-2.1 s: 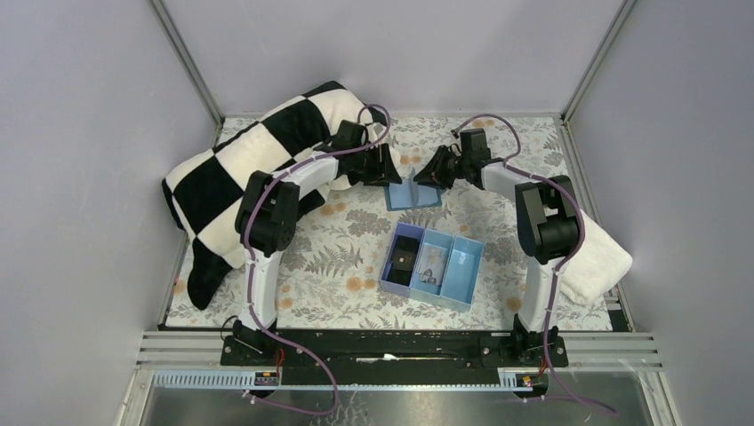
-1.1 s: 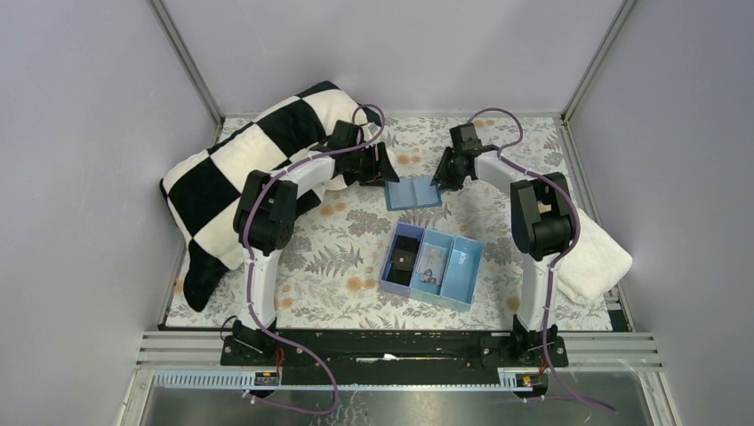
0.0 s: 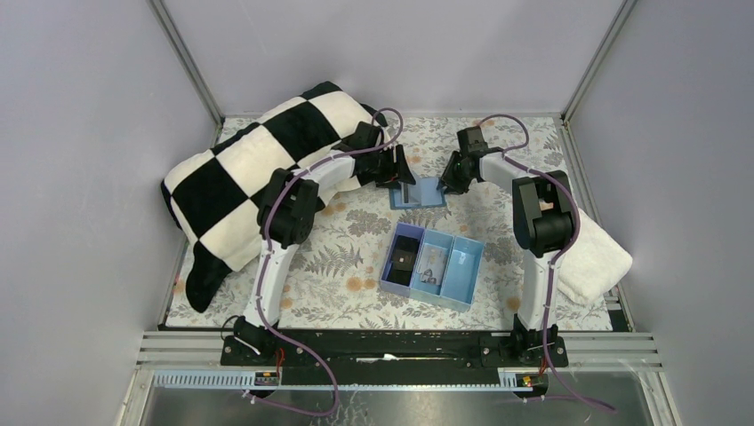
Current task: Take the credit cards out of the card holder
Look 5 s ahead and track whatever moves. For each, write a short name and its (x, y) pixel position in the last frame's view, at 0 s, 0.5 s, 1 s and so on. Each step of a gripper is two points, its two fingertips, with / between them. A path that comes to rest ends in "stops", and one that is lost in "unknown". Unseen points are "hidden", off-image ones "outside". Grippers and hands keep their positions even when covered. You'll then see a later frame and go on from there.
blue card holder: (418, 193) (426, 195) (434, 197) (442, 198) (462, 201) (464, 202) (463, 202) (461, 202) stops
grey credit card with black stripe: hidden hidden hidden (445, 193) (459, 198) (459, 200) (458, 200) (457, 200) stops
robot's left gripper: (402, 187)/(415, 183) (408, 188)/(422, 183) (418, 187)/(430, 180) (436, 182)/(446, 175) (449, 188)/(458, 180) (463, 183)/(471, 175) (444, 193)/(454, 186) (441, 195)/(451, 187) (441, 194)/(451, 187) (437, 190)/(447, 186) (443, 200)/(453, 197)
robot's right gripper: (437, 186)/(444, 190) (446, 189)/(453, 193) (444, 171)/(452, 177) (447, 174)/(454, 180) (472, 177)/(479, 185) (471, 183)/(476, 188) (464, 193)/(468, 197) (458, 193)/(462, 197) stops

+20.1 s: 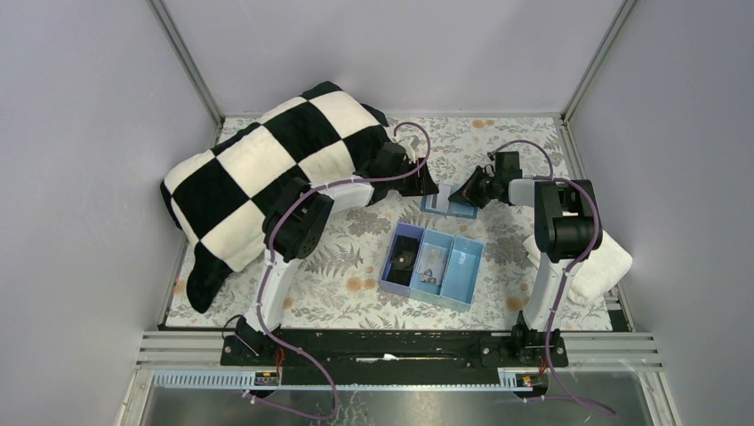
grey credit card with black stripe: (445, 199) (447, 201) (448, 201) (450, 201) (453, 200) (455, 199) (454, 199) (458, 200) stops
robot's left gripper: (428, 192)/(440, 191) (436, 191)/(447, 191) (435, 196)/(446, 195) (437, 194)/(448, 193) (435, 193)/(445, 191) (432, 193)/(442, 191) (432, 193)/(443, 191) (437, 196)/(447, 194) (443, 191)/(453, 190) (446, 201)/(457, 199) (447, 199)/(457, 197)
robot's right gripper: (450, 198)/(450, 198) (453, 200)/(453, 200) (453, 196)/(456, 199) (453, 197)/(454, 198) (459, 198)/(459, 198) (470, 196)/(470, 196) (465, 193)/(467, 196) (458, 195)/(462, 199) (461, 194)/(465, 198) stops

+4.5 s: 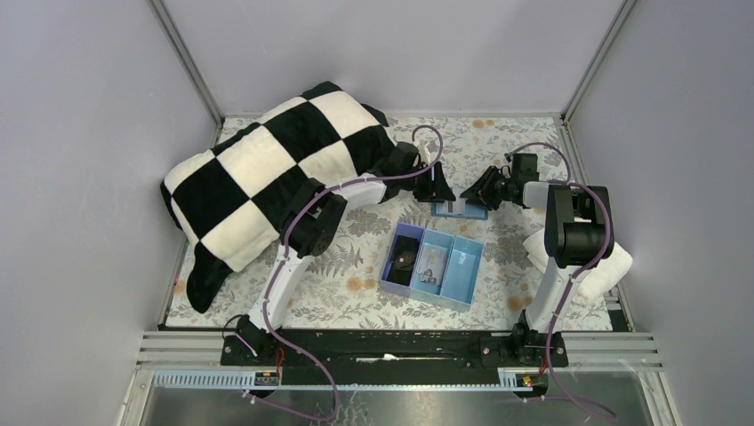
blue card holder: (459, 205) (461, 205) (461, 205) (461, 204) (460, 203) (460, 203) (466, 201) (490, 186) (482, 191) stops
grey credit card with black stripe: (461, 202) (461, 202) (462, 202) (460, 202) (459, 202) (459, 201) (473, 198) (494, 187) (494, 188) (475, 205) (446, 245)
robot's left gripper: (446, 201)/(457, 199) (447, 198)/(458, 197) (447, 199)/(458, 197) (447, 199)/(458, 197) (447, 199)/(458, 197) (447, 199)/(457, 197) (445, 198)/(456, 197) (442, 195)/(454, 194) (441, 178)/(454, 177) (410, 161)/(425, 159) (396, 171)/(411, 170)
robot's right gripper: (462, 194)/(467, 200) (462, 193)/(469, 200) (460, 191)/(468, 200) (461, 195)/(465, 202) (460, 199)/(461, 203) (461, 202)/(461, 202) (477, 199)/(477, 199) (495, 187)/(495, 187) (500, 181)/(500, 181) (477, 203)/(477, 203) (449, 246)/(449, 246)

